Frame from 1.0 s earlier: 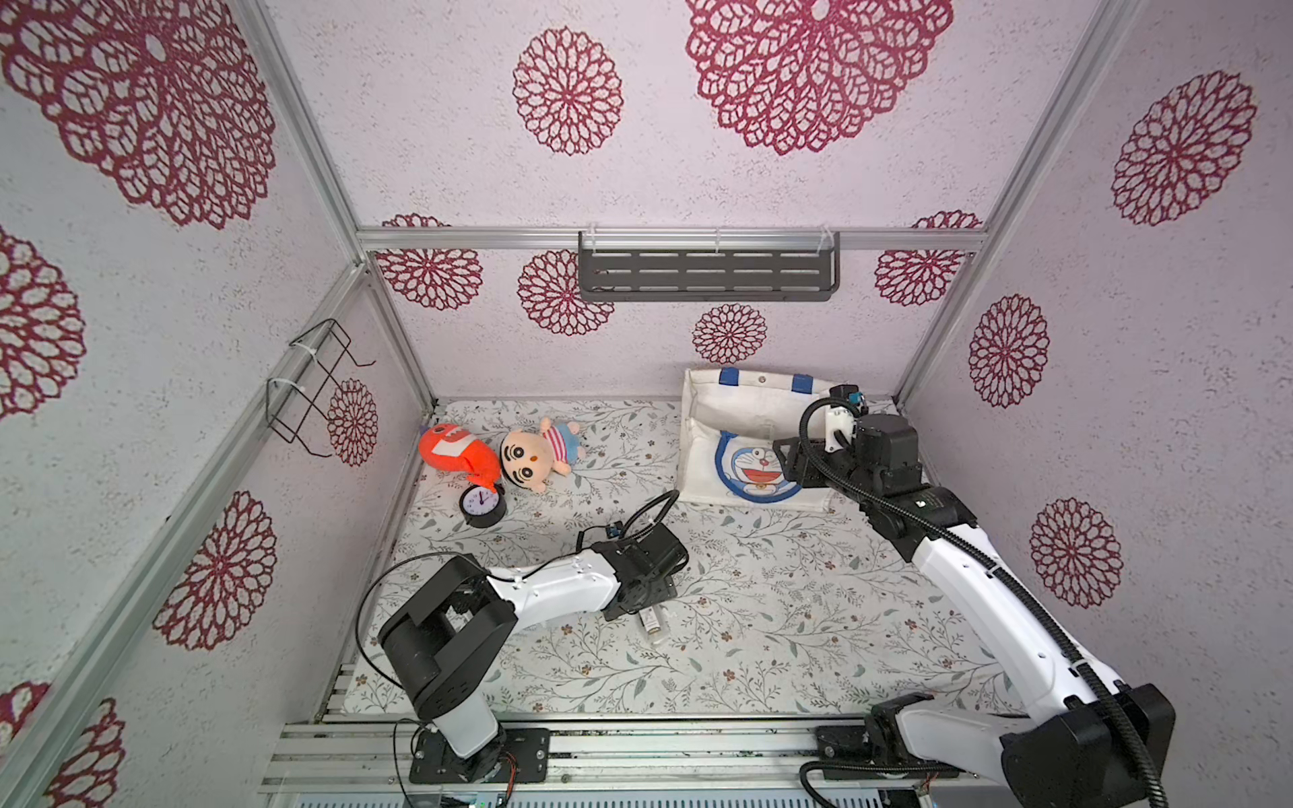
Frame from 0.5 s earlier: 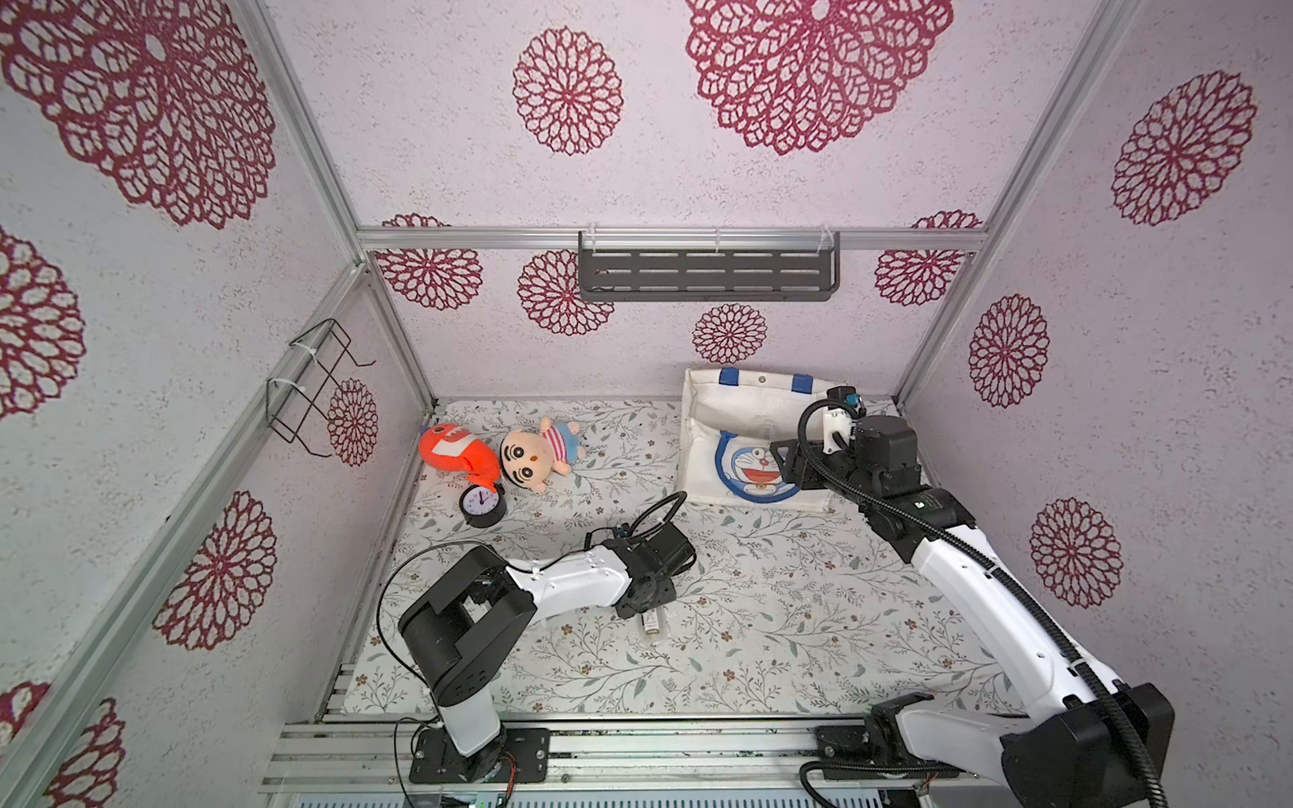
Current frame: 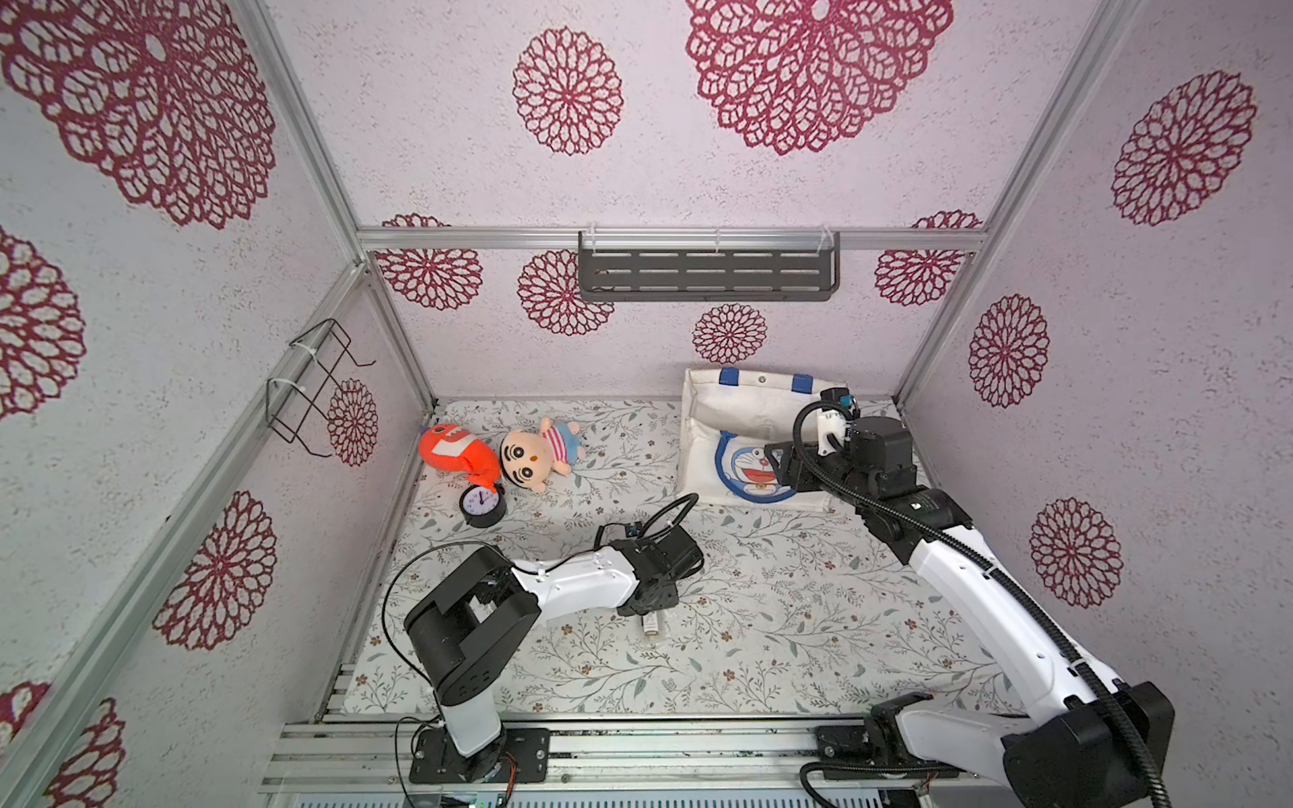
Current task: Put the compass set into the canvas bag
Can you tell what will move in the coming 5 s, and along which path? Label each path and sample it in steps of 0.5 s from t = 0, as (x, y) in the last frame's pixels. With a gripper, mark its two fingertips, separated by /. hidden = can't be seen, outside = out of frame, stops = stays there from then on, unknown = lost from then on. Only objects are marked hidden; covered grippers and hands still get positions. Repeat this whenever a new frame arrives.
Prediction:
small clear compass case: (651, 618) hidden (663, 553) (665, 553) (666, 553) (671, 553) (760, 398) (754, 416) hidden hidden hidden
robot's left gripper: (636, 598)/(660, 593) (634, 567)/(658, 569) (651, 549)/(674, 557) (654, 546)/(677, 553) (654, 545)/(677, 554) (648, 540)/(689, 557) (641, 530)/(681, 547) (613, 530)/(653, 539) (606, 533)/(646, 540) (593, 519)/(634, 525) (553, 517)/(597, 514)
robot's right gripper: (765, 450)/(797, 449) (726, 490)/(754, 485) (668, 529)/(690, 523) (665, 534)/(677, 532) (662, 540)/(673, 537) (671, 536)/(678, 534) (774, 383)/(783, 384) (765, 393)/(774, 394) (739, 421)/(762, 422) (803, 402)/(844, 404) (850, 557)/(897, 566)

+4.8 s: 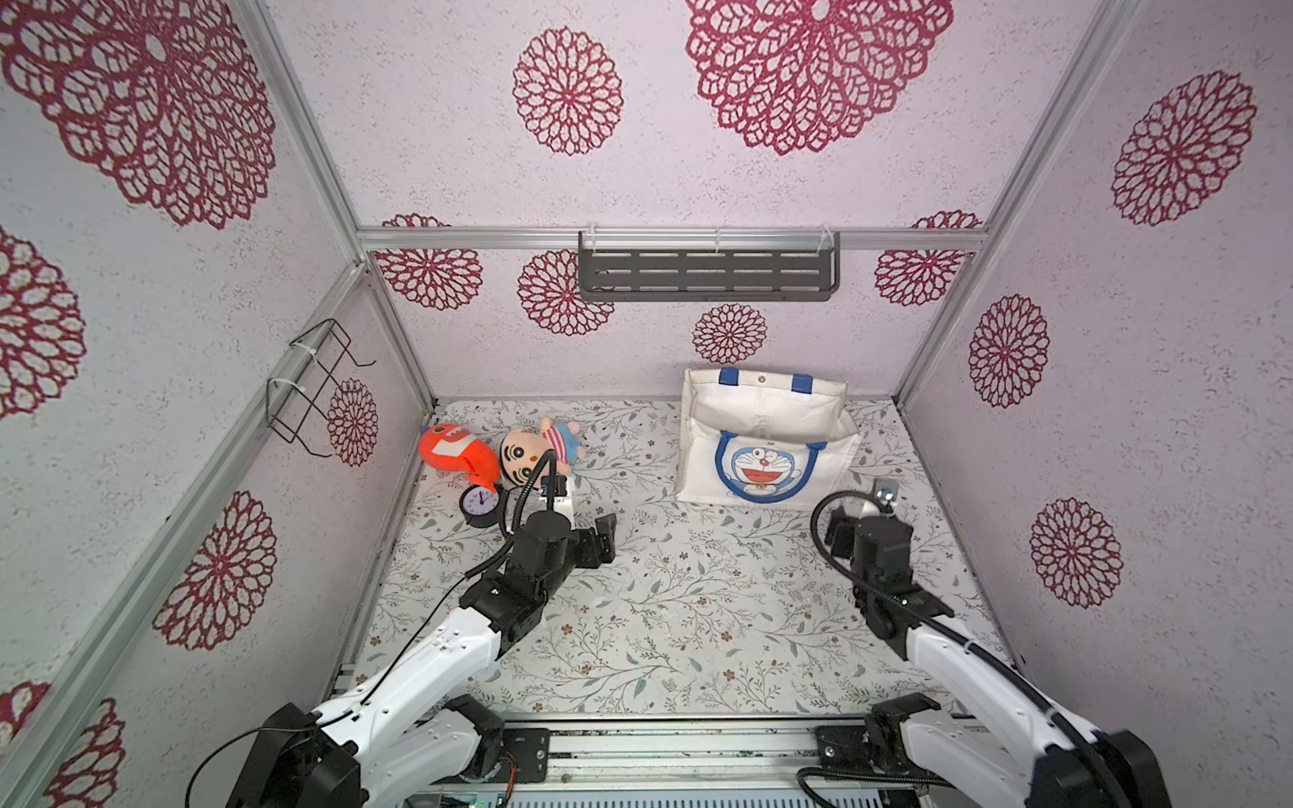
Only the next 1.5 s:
robot's left gripper: (570, 517)/(613, 518) (508, 509)/(556, 498) (447, 538)/(494, 526) (451, 503)/(499, 493)

